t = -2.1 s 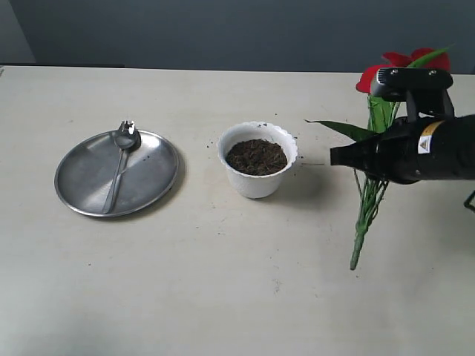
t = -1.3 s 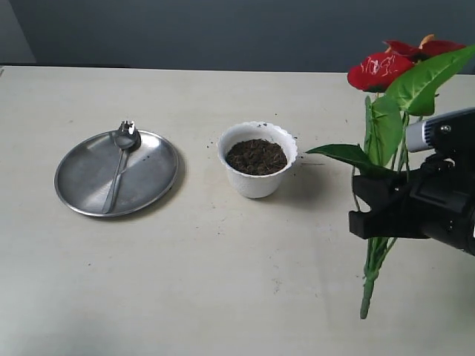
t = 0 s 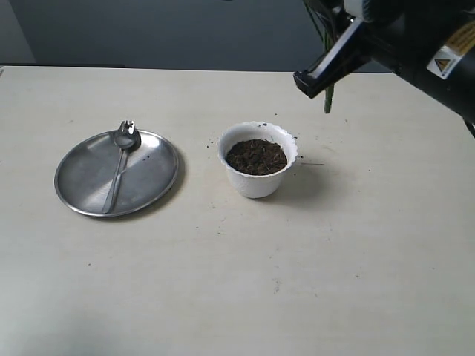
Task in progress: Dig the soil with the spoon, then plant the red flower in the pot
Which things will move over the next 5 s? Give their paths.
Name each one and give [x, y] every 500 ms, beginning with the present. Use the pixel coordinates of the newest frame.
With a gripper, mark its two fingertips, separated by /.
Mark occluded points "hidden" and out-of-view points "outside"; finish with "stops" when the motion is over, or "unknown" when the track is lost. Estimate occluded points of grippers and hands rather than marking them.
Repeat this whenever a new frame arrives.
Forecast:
red flower with green leaves: [324, 39] [283, 37] [262, 36] [250, 39] [253, 49] [263, 50] [259, 58] [255, 64] stops
black robot gripper: [298, 82]/[310, 9] [259, 74]/[272, 7] [241, 83]/[254, 25] [232, 95]/[244, 42] [236, 109]/[249, 60] [246, 111]/[259, 62] [244, 125]/[255, 78] [243, 136]/[251, 91] [242, 137]/[249, 92] [240, 143]/[245, 97] [239, 146]/[242, 101]

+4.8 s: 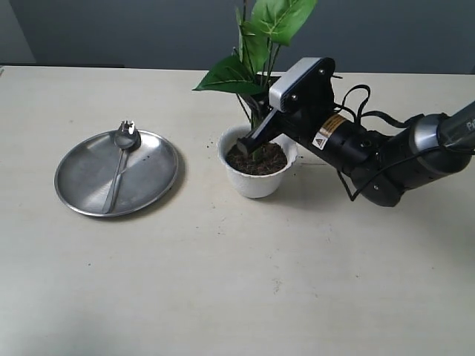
red flower with green leaves: [255, 67] [252, 68] [255, 69] [258, 72] [255, 73] [255, 73] [254, 73] [253, 73] [251, 74] [247, 76] [230, 79]
black robot gripper: [240, 145]/[244, 99] [237, 149]/[240, 102] [240, 153]/[241, 106] [244, 162]/[243, 116] [244, 164]/[242, 119] [244, 165]/[241, 119] [244, 166]/[240, 119] [244, 167]/[239, 120] [243, 170]/[238, 122] [245, 174]/[238, 129] [247, 185]/[243, 144]

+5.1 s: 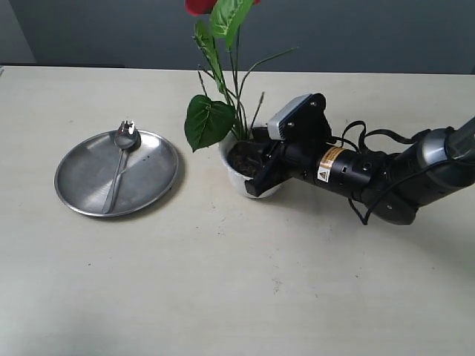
black robot gripper: [248, 188]/[243, 147] [248, 177]/[239, 134] [255, 159]/[251, 114] [263, 138]/[266, 92] [272, 118]/[281, 70] [301, 87]/[313, 37] [341, 54]/[355, 8] [406, 23]/[421, 1] outside outside outside

